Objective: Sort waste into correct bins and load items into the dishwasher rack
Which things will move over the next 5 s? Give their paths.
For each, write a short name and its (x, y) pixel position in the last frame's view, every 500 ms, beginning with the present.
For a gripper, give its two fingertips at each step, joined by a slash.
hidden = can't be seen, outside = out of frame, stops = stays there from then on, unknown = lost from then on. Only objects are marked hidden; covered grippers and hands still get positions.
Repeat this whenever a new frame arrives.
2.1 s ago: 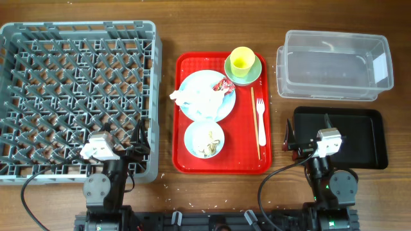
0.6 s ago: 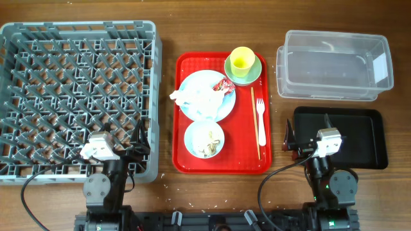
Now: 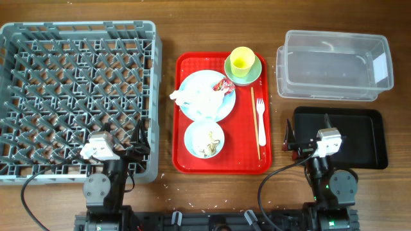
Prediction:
large crumpled white napkin: (207, 101) (207, 101) (207, 101) (207, 101) (207, 101) (207, 101) (207, 101) (207, 101) (207, 101) (243, 94) (315, 78)
robot's left gripper: (109, 124)/(139, 121) (123, 114)/(150, 123) (120, 115)/(146, 121) (97, 123)/(122, 114) (100, 127)/(125, 117) stops
robot's right gripper: (288, 119)/(324, 115) (288, 119)/(324, 115) (288, 119)/(324, 115) (285, 119)/(319, 111) (296, 125)/(309, 108) (207, 86)/(231, 72) (195, 92)/(208, 92) (196, 99)/(208, 98) (204, 100)/(205, 99) (280, 60)/(280, 60) (261, 44)/(282, 50)

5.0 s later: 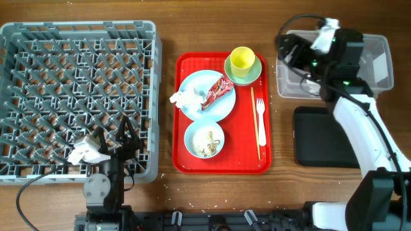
large crumpled white napkin: (315, 78) (324, 75) (324, 75) (324, 75) (324, 75) (324, 75) (324, 75) (324, 75) (324, 75) hidden (324, 75)
small crumpled white napkin: (187, 99) (191, 92) (206, 62) (258, 57) (319, 58) (319, 58) (319, 58) (319, 58) (319, 58) hidden (319, 58)
red wrapper: (217, 92) (217, 93) (216, 94) (216, 94) (216, 94) (216, 94) (216, 94) hidden hidden hidden (342, 68)
robot's right gripper: (273, 39)/(295, 48) (179, 101)/(202, 94) (201, 73)/(201, 72) (311, 34)/(335, 52) (215, 66)/(233, 70) (209, 95)/(222, 105) (214, 94)/(221, 99) (247, 56)/(247, 56) (312, 40)/(333, 60) (205, 95)/(222, 91) (184, 153)/(198, 145)

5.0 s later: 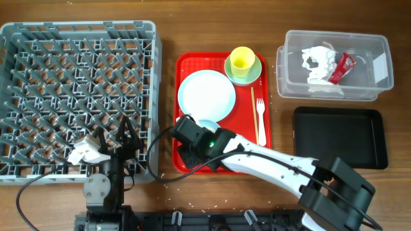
light blue bowl: (204, 139) (210, 138) (220, 135) (247, 128) (323, 115) (340, 127) (349, 121) (348, 126) (337, 119) (273, 116) (204, 147)
rice and food scraps: hidden (216, 141) (223, 138) (249, 132) (324, 120) (346, 137) (352, 144) (350, 144) (350, 143) stops
robot's right gripper: (184, 153)/(198, 145) (187, 150)/(196, 143) (205, 138)/(209, 136) (214, 131)/(214, 131) (324, 99)/(325, 99) (349, 110)/(349, 110) (363, 104)/(363, 104) (364, 111)/(363, 111) (359, 113)/(359, 113) (251, 104)/(251, 104) (188, 117)/(219, 118)

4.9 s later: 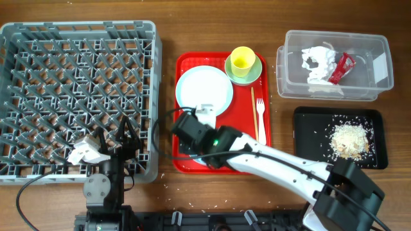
light blue bowl: (204, 146) (204, 150) (204, 151) (204, 151) (204, 151) (204, 147) (175, 99) (118, 44) (104, 49) (96, 63) (94, 65)
robot's left gripper: (100, 128)/(125, 117) (113, 119)/(133, 115) (174, 101)/(204, 108) (218, 139)/(236, 144) (214, 143)/(226, 145) (224, 149)/(224, 149) (214, 109)/(214, 109) (112, 31)/(113, 31) (98, 40)/(98, 40) (64, 56)/(63, 52) (189, 71)/(198, 71)
robot's right gripper: (183, 137)/(208, 137) (318, 62)/(341, 89) stops

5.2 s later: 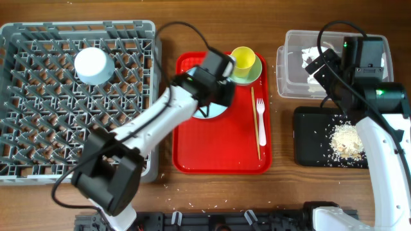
light blue plate: (204, 92) (205, 93) (198, 77) (142, 49) (148, 66) stops
wooden chopstick: (256, 123) (256, 123) (256, 123) (256, 123) (256, 123) (256, 123) (254, 123) (239, 121) (192, 109) (144, 96) (125, 101)
robot's left gripper: (220, 89)/(233, 93) (230, 109)/(230, 109) (224, 87)/(224, 87) (140, 37)/(140, 37) (117, 43)/(129, 31) (239, 99)/(256, 104) (244, 104)/(257, 107) (243, 108)/(248, 109) (247, 114)/(247, 114) (167, 77)/(167, 77) (119, 74)/(120, 74)

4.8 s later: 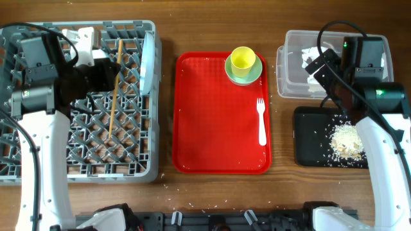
wooden chopstick: (116, 89) (134, 112) stops
white plastic fork: (261, 122) (261, 122) (261, 122) (261, 122) (261, 122) (257, 122) (257, 122) (257, 122) (258, 122) (227, 109) (204, 99)
robot's left gripper: (119, 68)/(119, 68) (117, 77)/(128, 75) (150, 72)/(179, 70) (242, 100)/(270, 104) (241, 112)/(263, 115) (249, 118)/(263, 122) (255, 115)/(267, 119) (253, 107)/(265, 109) (257, 109)/(262, 110) (252, 115)/(252, 115) (166, 63)/(166, 63)

